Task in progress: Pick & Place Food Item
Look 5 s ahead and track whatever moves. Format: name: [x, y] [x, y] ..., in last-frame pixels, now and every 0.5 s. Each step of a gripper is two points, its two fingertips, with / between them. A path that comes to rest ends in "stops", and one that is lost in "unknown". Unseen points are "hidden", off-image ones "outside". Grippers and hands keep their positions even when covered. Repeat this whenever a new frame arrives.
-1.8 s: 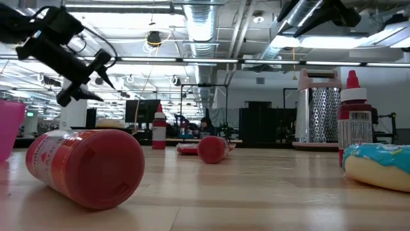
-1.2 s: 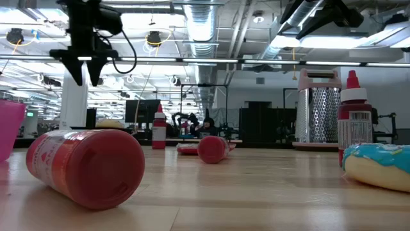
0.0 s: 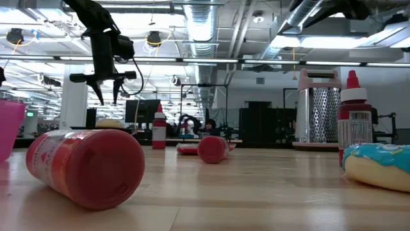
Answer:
robot's left gripper: [104, 105]/[115, 104] [97, 110]/[107, 110] [108, 119]/[115, 118] [107, 118]/[114, 117] [104, 117]/[111, 116] [100, 106]/[108, 106] [93, 117]/[101, 117] [101, 124]/[108, 123] [98, 119]/[105, 118] [98, 122]/[106, 121] [95, 122]/[102, 122]
robot's right gripper: [291, 13]/[303, 27] [294, 14]/[306, 28] [294, 14]/[307, 28] [294, 14]/[307, 28] [294, 14]/[307, 28] [294, 14]/[307, 28] [295, 13]/[308, 27] [300, 14]/[314, 28] [301, 13]/[315, 27] stops

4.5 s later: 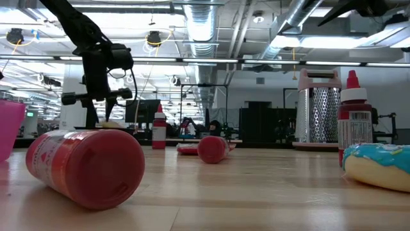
robot's left gripper: [98, 122]/[106, 121] [95, 122]/[102, 122] [93, 125]/[101, 124] [98, 123]/[105, 122] [93, 111]/[101, 110] [99, 88]/[106, 84] [86, 61]/[88, 52] [87, 47]/[81, 30] [83, 45]/[74, 23] [81, 43]/[72, 20] [83, 44]/[77, 21]
robot's right gripper: [303, 11]/[316, 26] [302, 11]/[316, 25] [304, 5]/[317, 21] [305, 3]/[318, 19] [304, 3]/[317, 19] [303, 5]/[315, 20] outside/[320, 5] outside outside outside outside/[387, 79]

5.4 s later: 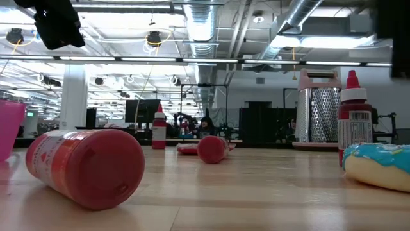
blue frosted donut: [388, 167] [388, 167] [388, 167] [388, 167] [388, 167] [388, 167] [388, 167] [388, 167] [388, 168] [387, 169] [358, 108]
robot's left gripper: [83, 45]/[75, 23] [77, 41]/[65, 18] [68, 37]/[53, 12] stops
robot's right gripper: [347, 64]/[371, 91] [301, 45]/[366, 74] [307, 98]/[359, 108] [301, 148]/[359, 158] [321, 113]/[372, 119] [325, 134]/[369, 134] [328, 134]/[372, 134] [342, 162]/[389, 159] [342, 171]/[388, 167] [336, 189]/[385, 187] [337, 183]/[364, 182]

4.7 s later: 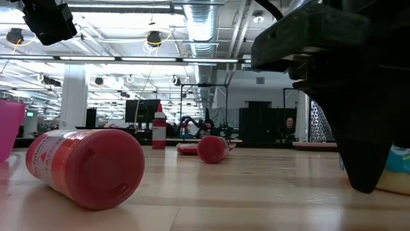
blue frosted donut: [387, 169] [339, 68] [311, 6] hidden hidden hidden hidden hidden [170, 1] [168, 2] [167, 3]
robot's left gripper: [69, 37]/[55, 13] [69, 37]/[55, 12] [73, 20]/outside outside outside outside outside [135, 8]/outside [138, 11]/outside [141, 8]/outside [148, 2]/outside
robot's right gripper: [332, 188]/[377, 186] [318, 155]/[342, 158] outside outside outside outside outside outside outside outside/[151, 3] outside/[151, 5]

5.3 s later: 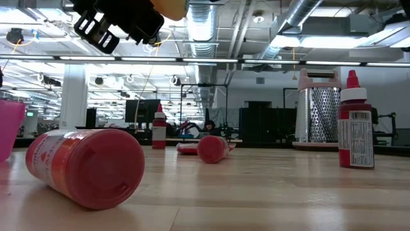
blue frosted donut: [167, 2] [163, 1] [150, 0] [150, 0] [159, 2] [161, 3] [161, 3] [162, 4] [163, 3] [157, 16] [149, 34]
robot's left gripper: [151, 1]/outside [156, 5]/outside [159, 20]/[167, 7] [151, 25]/[159, 11] [125, 26]/[139, 7] [139, 8]/outside [145, 6]/outside [140, 1]/outside outside [140, 14]/[146, 5] [143, 38]/[149, 30]
robot's right gripper: outside/[148, 2] outside outside outside outside outside outside/[153, 1] outside outside outside/[155, 4] outside/[161, 2]

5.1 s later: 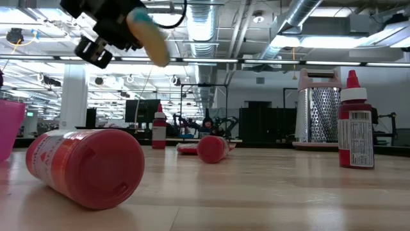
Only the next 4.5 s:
blue frosted donut: [148, 37] [149, 49] [129, 64] [97, 91] [96, 109] [98, 115] [101, 121] [104, 122] stops
robot's left gripper: [146, 41]/[151, 34] [142, 51]/[144, 47] [122, 62]/[123, 58] [84, 89]/[86, 87] [88, 105]/[89, 102] [94, 117]/[95, 112] [89, 124]/[91, 115] [94, 118]/[99, 107] [80, 108]/[88, 97] [105, 101]/[113, 91]
robot's right gripper: outside outside/[273, 4] outside/[287, 4] outside/[265, 5] [228, 1]/[252, 12] outside/[247, 12] outside/[244, 10] outside/[240, 6] outside/[238, 5] outside/[241, 3]

